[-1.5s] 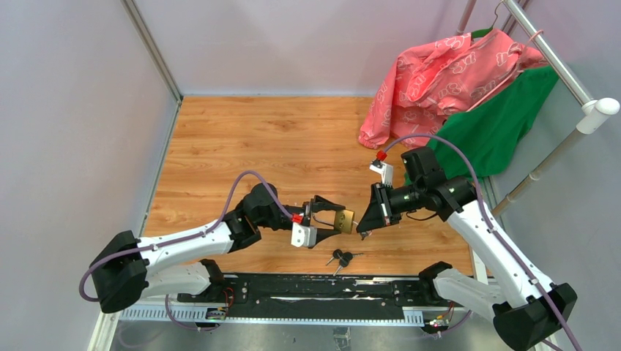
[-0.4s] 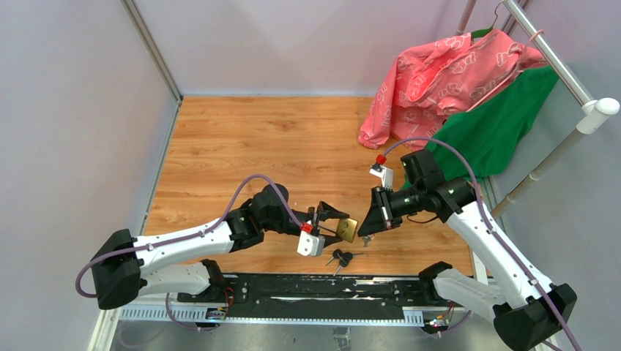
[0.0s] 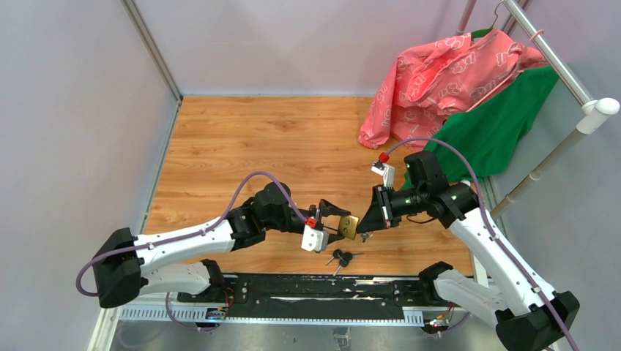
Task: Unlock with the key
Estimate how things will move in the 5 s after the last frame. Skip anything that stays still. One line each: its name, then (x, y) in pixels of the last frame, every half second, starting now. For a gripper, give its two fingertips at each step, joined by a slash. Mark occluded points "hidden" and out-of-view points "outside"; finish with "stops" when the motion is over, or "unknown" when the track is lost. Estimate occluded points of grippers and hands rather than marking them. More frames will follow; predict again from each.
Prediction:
brass padlock: (343, 226) (342, 221) (342, 216) (342, 211) stops
small silver keys: (364, 236) (363, 229) (362, 222) (361, 216) (361, 216) (362, 215) (363, 217) (361, 218) (359, 218) stops
robot's left gripper: (351, 217)/(346, 238) (350, 217)/(346, 238) (347, 210)/(345, 231) (346, 201)/(346, 222) stops
robot's right gripper: (357, 229)/(357, 229) (353, 223)/(363, 219) (359, 213)/(373, 204) (364, 208)/(373, 202) (363, 210)/(367, 207) (363, 211)/(367, 208) (364, 211)/(365, 210) (362, 213)/(362, 213) (360, 213)/(360, 213) (356, 214)/(356, 214) (354, 212)/(362, 206)

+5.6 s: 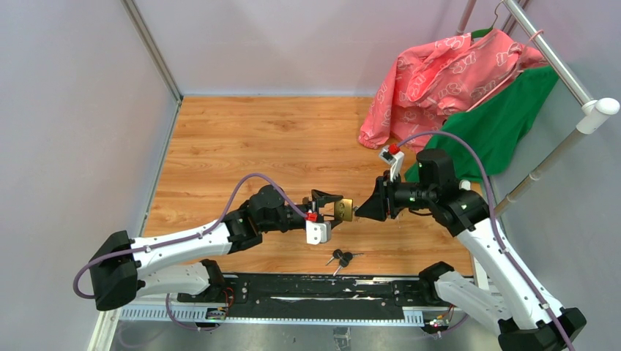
brass padlock: (339, 209) (339, 210) (339, 211) (338, 211) (338, 212) (337, 212) (336, 207) (334, 198) (334, 191) (339, 186) (343, 188)
small silver keys: (356, 215) (357, 215) (359, 215) (358, 216) (358, 217) (356, 217) (353, 213) (350, 205) (347, 198) (350, 196) (353, 197)
robot's left gripper: (343, 199)/(343, 220) (343, 200)/(343, 221) (343, 202)/(343, 222) (344, 206)/(343, 227) (343, 205)/(342, 225) (341, 202)/(340, 221) (339, 197)/(339, 216) (337, 188)/(338, 207) (335, 181)/(336, 198) (338, 180)/(339, 197) (345, 179)/(346, 198)
robot's right gripper: (356, 212)/(360, 208) (356, 211)/(358, 209) (357, 212)/(357, 212) (358, 217)/(358, 217) (356, 215)/(356, 215) (353, 212)/(353, 212) (350, 208)/(350, 208) (348, 200)/(348, 200) (345, 194)/(345, 194) (344, 190)/(352, 195) (353, 194)/(366, 186)

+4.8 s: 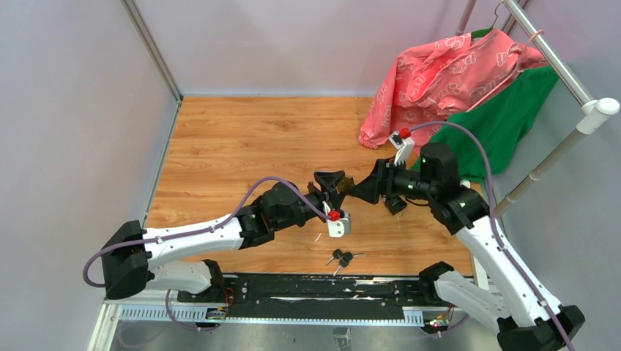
brass padlock: (343, 183) (343, 192) (343, 192) (343, 192) (345, 190) (348, 190) (347, 198) (348, 209) (349, 214) (350, 210) (343, 206)
robot's left gripper: (345, 175)/(347, 193) (348, 182)/(348, 201) (350, 183)/(351, 203) (347, 182)/(349, 201) (327, 170)/(337, 200) (330, 179)/(337, 208) (330, 175)/(339, 198) (326, 172)/(334, 190) (331, 170)/(338, 189) (320, 168)/(333, 201) (277, 164)/(304, 187)
robot's right gripper: (350, 190)/(363, 186) (353, 194)/(365, 185) (346, 195)/(354, 189) (345, 192)/(348, 190) (349, 192)/(352, 190) (351, 188)/(354, 186) (347, 196)/(349, 195) (351, 207)/(354, 206) (351, 217)/(353, 215) (355, 212)/(358, 211) (347, 206)/(350, 206)

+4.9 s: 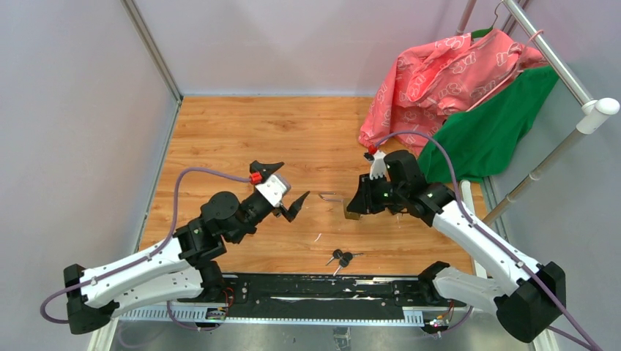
brass padlock: (345, 207) (327, 200) (309, 192) (291, 185) (283, 183) (283, 187) stops
robot's left gripper: (284, 163)/(309, 189) (230, 171)/(263, 183) (202, 179)/(237, 185) (208, 179)/(241, 184) (212, 186)/(244, 188) (215, 192)/(246, 194) (216, 192)/(247, 194) (218, 192)/(249, 195) (220, 192)/(250, 195) stops
robot's right gripper: (348, 208)/(352, 207) (337, 201)/(339, 201) (315, 192)/(318, 192) (294, 186)/(296, 186) (284, 182)/(286, 183) (282, 187)/(293, 190) (293, 180)/(310, 182) (316, 184)/(337, 180) (366, 198)/(392, 195) (379, 200)/(405, 200) (379, 205)/(401, 204)

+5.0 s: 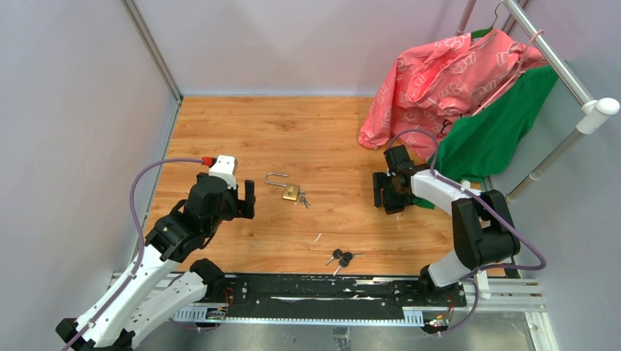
black padlock: (393, 202) (364, 206) (336, 210) (318, 212) (313, 212) (306, 204) (299, 205) (289, 203) (279, 201) (277, 201) (260, 215)
robot's left gripper: (224, 192)/(254, 196) (225, 192)/(255, 197) (226, 192)/(256, 197) (228, 194)/(257, 197) (237, 195)/(264, 191) (244, 197)/(265, 187) (245, 198)/(265, 184) (251, 198)/(269, 185) (262, 195)/(271, 188) (269, 190)/(269, 190) (251, 206)/(251, 205)
robot's right gripper: (379, 205)/(402, 204) (362, 207)/(376, 208) (328, 211)/(338, 212) (313, 216)/(322, 216) (308, 214)/(317, 213) (302, 206)/(310, 203) (295, 207)/(303, 203) (285, 207)/(293, 201) (276, 204)/(283, 198) (273, 204)/(280, 198) (286, 205)/(299, 193)

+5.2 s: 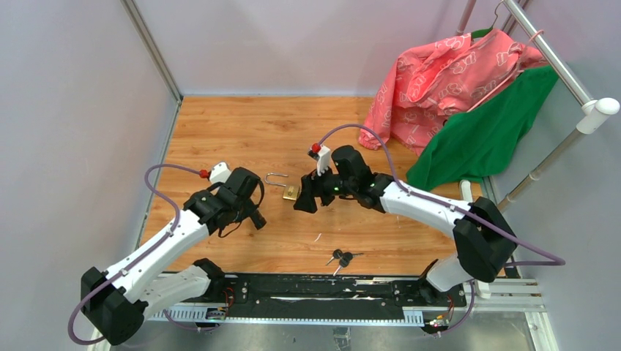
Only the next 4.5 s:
robot's left gripper: (249, 207)/(249, 207) (247, 216)/(248, 215) (250, 213)/(252, 212) (250, 217)/(253, 214) (248, 218)/(255, 213) (237, 213)/(259, 199) (228, 200)/(253, 189) (242, 186)/(265, 183) (263, 184)/(284, 188) (267, 187)/(288, 192)
robot's right gripper: (294, 207)/(308, 195) (306, 211)/(321, 200) (307, 212)/(322, 201) (308, 213)/(323, 202) (309, 212)/(324, 201) (315, 213)/(330, 201) (330, 221)/(348, 210) (340, 240)/(358, 231) (337, 255)/(351, 246) (333, 256)/(343, 248)

